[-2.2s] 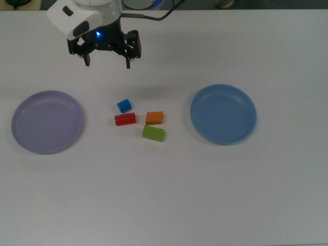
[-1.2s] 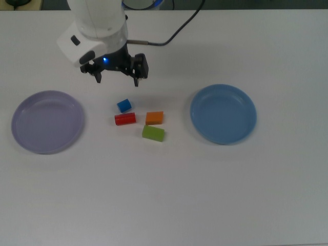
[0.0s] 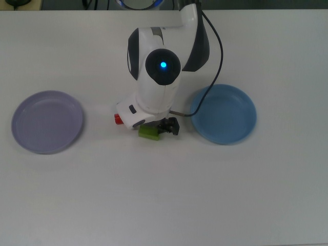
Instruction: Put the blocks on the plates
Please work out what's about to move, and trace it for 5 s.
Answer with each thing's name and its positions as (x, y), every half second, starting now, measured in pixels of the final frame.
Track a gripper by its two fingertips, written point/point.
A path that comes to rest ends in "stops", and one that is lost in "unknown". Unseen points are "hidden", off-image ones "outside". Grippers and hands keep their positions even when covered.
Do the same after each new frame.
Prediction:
green rectangular block: (149, 132) (147, 132) (146, 133) (165, 130) (206, 118) (211, 117) stops
orange block: hidden hidden hidden (154, 118) (154, 118) (154, 118) (154, 118) (154, 118) (154, 118) (155, 118) (162, 116)
gripper: (133, 126)/(161, 134) (133, 127)/(161, 135) (137, 129)/(157, 135) (158, 128)/(180, 132) (195, 116)/(216, 116) (201, 113)/(224, 113) (188, 108)/(217, 108) (145, 111)/(174, 115) (143, 114)/(172, 117) (145, 115)/(170, 117) (149, 116)/(165, 117)

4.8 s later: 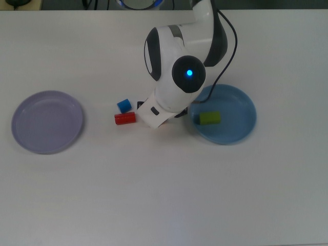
orange block: (155, 118) (170, 114) (211, 104) (214, 99) (210, 102) stops
gripper: (149, 116)/(165, 117) (156, 113)/(172, 114) (201, 101)/(217, 99) (206, 96)/(220, 93) (203, 97)/(220, 94) (167, 104)/(195, 103) (112, 107)/(142, 109) (110, 110)/(139, 112) (111, 111)/(139, 113) (115, 113)/(135, 113) (111, 115)/(132, 115)

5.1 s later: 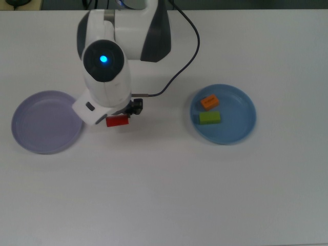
red cylinder block: (117, 120) (72, 125) (36, 134) (27, 125) stops
blue cube: hidden (124, 106) (124, 106) (124, 106) (124, 106) (124, 106) hidden hidden hidden hidden (127, 129)
gripper: (107, 115)/(128, 115) (59, 116)/(82, 119) (46, 117)/(56, 119) (36, 116)/(58, 120) (55, 104)/(88, 103) (93, 96)/(122, 85) (101, 98)/(129, 89) (107, 100)/(134, 92) (110, 103)/(132, 96) (116, 102)/(126, 99) (106, 101)/(115, 98)

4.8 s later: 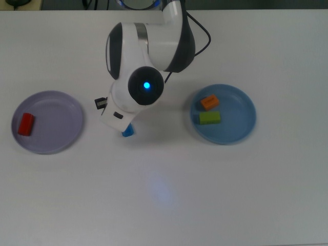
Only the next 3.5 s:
blue cube: (127, 129) (127, 129) hidden hidden hidden (90, 124) (47, 117) (49, 127)
gripper: (110, 102)/(121, 99) (108, 118)/(126, 113) (110, 132)/(138, 123) (117, 132)/(132, 127) (118, 131)/(129, 128) (81, 124)/(94, 122) (40, 116)/(54, 117) (26, 118)/(59, 120)

